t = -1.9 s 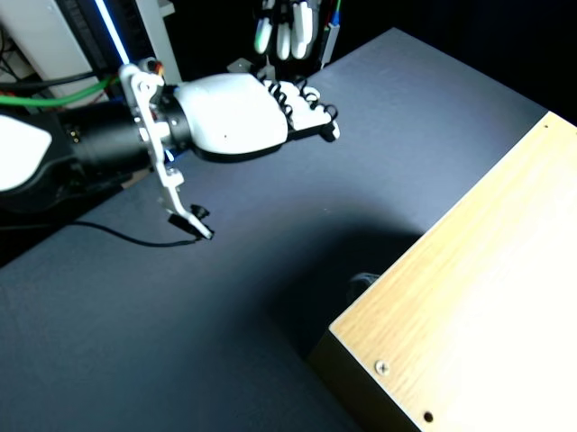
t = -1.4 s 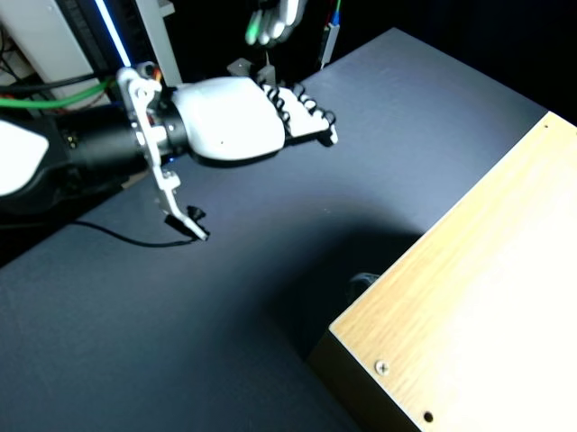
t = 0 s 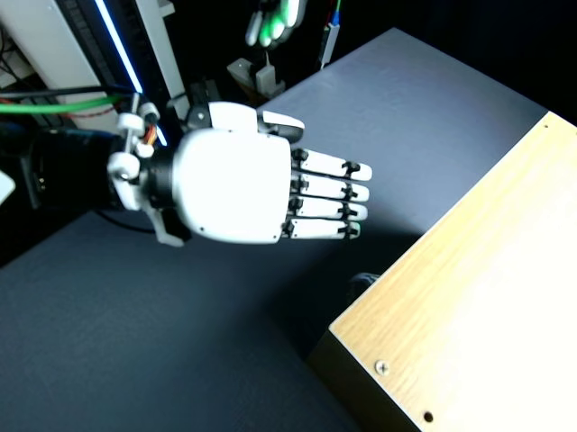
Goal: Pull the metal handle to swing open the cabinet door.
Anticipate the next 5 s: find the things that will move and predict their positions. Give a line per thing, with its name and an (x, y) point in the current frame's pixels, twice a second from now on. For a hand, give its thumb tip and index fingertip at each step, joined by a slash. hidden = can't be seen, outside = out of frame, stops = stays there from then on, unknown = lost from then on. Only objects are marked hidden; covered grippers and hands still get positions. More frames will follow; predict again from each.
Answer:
reddish-brown cabinet door: (405, 256) (405, 256) (405, 256) (405, 256) (405, 256) (405, 256) (405, 256) (405, 256) (405, 256) (405, 256) (397, 247)
left robot hand: (303, 127)/(371, 173) (316, 123)/(387, 177) (315, 134)/(379, 199) (297, 175)/(349, 248) (288, 193)/(329, 265) (289, 214)/(327, 284) (292, 233)/(328, 301) (313, 236)/(351, 304) (327, 238)/(363, 301) (331, 229)/(368, 290) (320, 213)/(351, 279)

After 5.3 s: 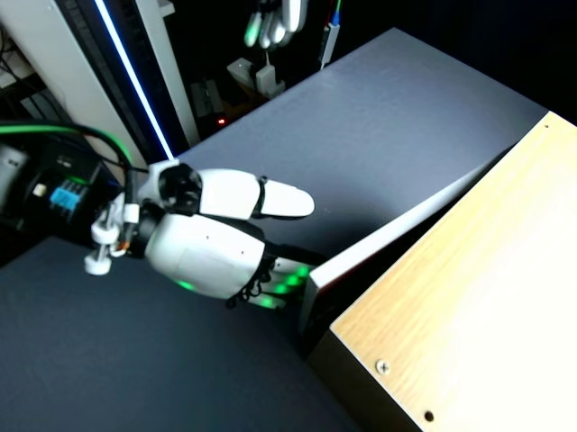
reddish-brown cabinet door: (392, 241) (384, 230) (382, 228) (381, 227) (381, 227) (381, 227) (381, 227) (381, 227) (381, 226) (380, 223) (379, 220)
left robot hand: (313, 204)/(341, 273) (301, 186)/(323, 257) (288, 179)/(313, 251) (270, 183)/(297, 255) (257, 183)/(290, 250) (248, 196)/(286, 261) (239, 204)/(284, 264) (226, 195)/(283, 249) (212, 217)/(269, 270) (224, 215)/(283, 272) (237, 214)/(297, 274)

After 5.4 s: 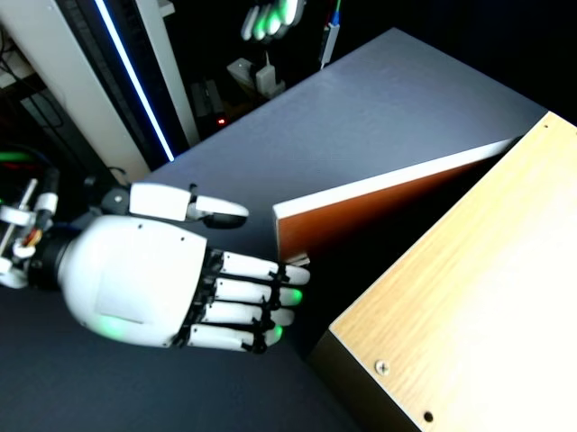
reddish-brown cabinet door: (378, 218) (373, 205) (373, 189) (376, 174) (380, 160) (387, 151) (393, 145) (398, 140) (402, 136) (406, 134) (409, 132)
left robot hand: (247, 213)/(308, 276) (251, 186)/(313, 240) (245, 164)/(310, 207) (246, 137)/(311, 172) (243, 115)/(309, 143) (240, 94)/(305, 115) (247, 82)/(309, 101) (257, 76)/(317, 93) (270, 69)/(329, 86) (285, 63)/(345, 80) (292, 61)/(350, 78)

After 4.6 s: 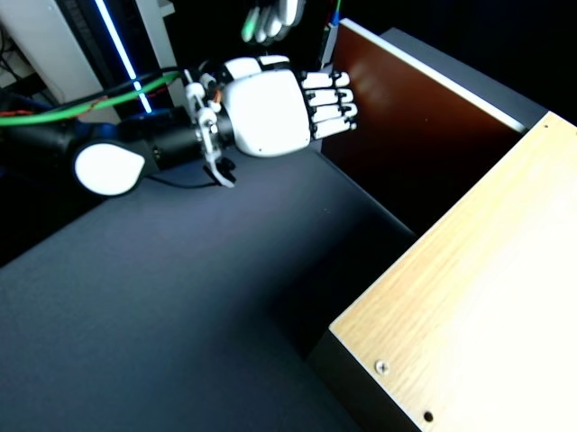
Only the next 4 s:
left robot hand: (288, 61)/(348, 79) (292, 61)/(351, 79) (297, 65)/(354, 81) (295, 76)/(354, 94) (291, 88)/(353, 108) (279, 93)/(348, 115) (256, 69)/(336, 87) (252, 59)/(339, 77) (254, 63)/(340, 81)

